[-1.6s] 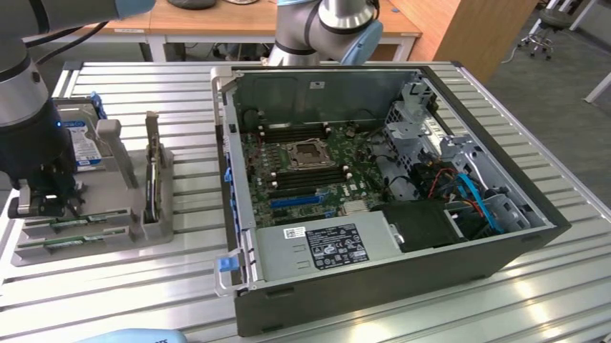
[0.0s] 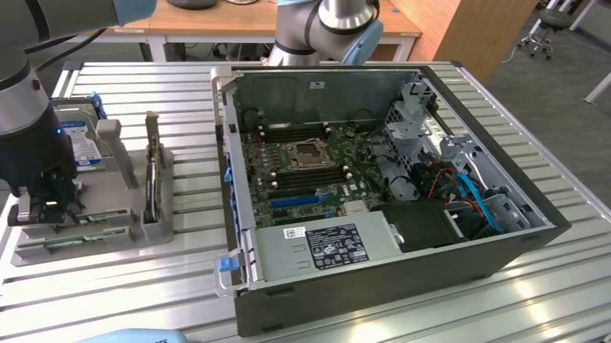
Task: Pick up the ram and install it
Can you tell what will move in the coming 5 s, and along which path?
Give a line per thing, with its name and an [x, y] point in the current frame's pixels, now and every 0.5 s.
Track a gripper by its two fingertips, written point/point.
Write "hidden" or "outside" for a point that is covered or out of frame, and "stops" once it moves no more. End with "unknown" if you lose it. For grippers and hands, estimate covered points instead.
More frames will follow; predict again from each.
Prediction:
black robot gripper: [72, 226]/[77, 208] [74, 228]/[80, 210] [76, 230]/[81, 213] [78, 232]/[83, 215] [78, 233]/[83, 216] [79, 234]/[83, 217] [79, 235]/[84, 218] [80, 237]/[85, 219] [82, 239]/[86, 222] stops

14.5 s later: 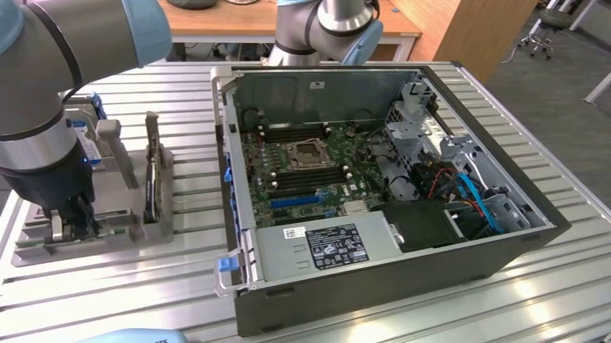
green RAM stick: [72, 238] [69, 236] [66, 233] [64, 231] [60, 227] [56, 222] [51, 217] [47, 211] [42, 204] [38, 198] [33, 191]
black robot gripper: [88, 235]/[89, 232] [85, 233]/[86, 230] [83, 230]/[84, 227] [81, 228]/[82, 225] [77, 224]/[78, 221] [74, 219]/[75, 216] [69, 214]/[70, 211] [65, 208]/[66, 205] [61, 201]/[62, 198] [56, 194]/[58, 191] [52, 188]/[53, 184]

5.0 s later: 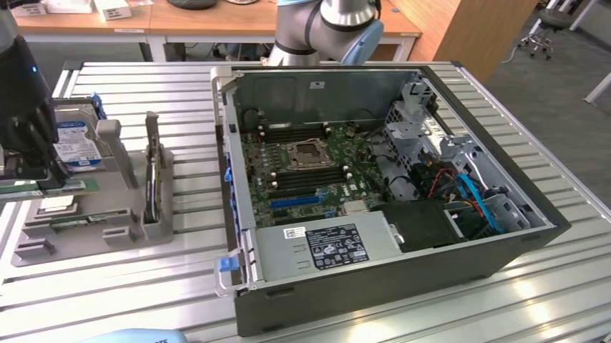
green RAM stick: [33, 191] [29, 185] [24, 178] [19, 172] [15, 165] [11, 159] [7, 153] [4, 147] [1, 142] stops
black robot gripper: [52, 188]/[53, 184] [46, 181]/[48, 177] [41, 174]/[43, 170] [36, 167]/[38, 163] [32, 161]/[34, 157] [27, 154]/[29, 151] [23, 148]/[25, 144] [19, 143]/[20, 139] [15, 137]/[17, 133] stops

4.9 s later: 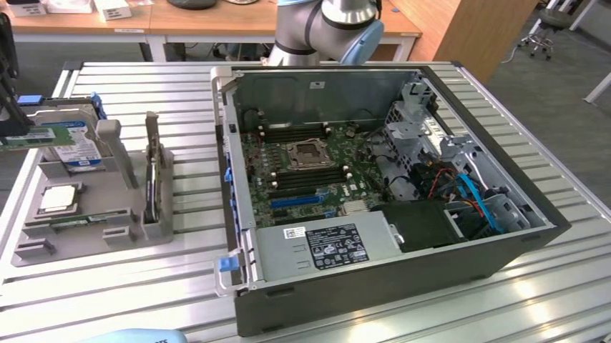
green RAM stick: [1, 141] [7, 139] [15, 138] [26, 137] [38, 137] [50, 136] [64, 136] [78, 134] [93, 133] [109, 132] [126, 131]
black robot gripper: [14, 135]/[16, 131] [20, 134]/[22, 130] [29, 133]/[31, 129] [43, 133]/[45, 129] [56, 132]/[58, 128] [70, 131]/[72, 127] [86, 130]/[88, 126] [103, 129]/[105, 125] [119, 128]/[120, 124] [135, 127]/[136, 123] [151, 126]/[152, 122]

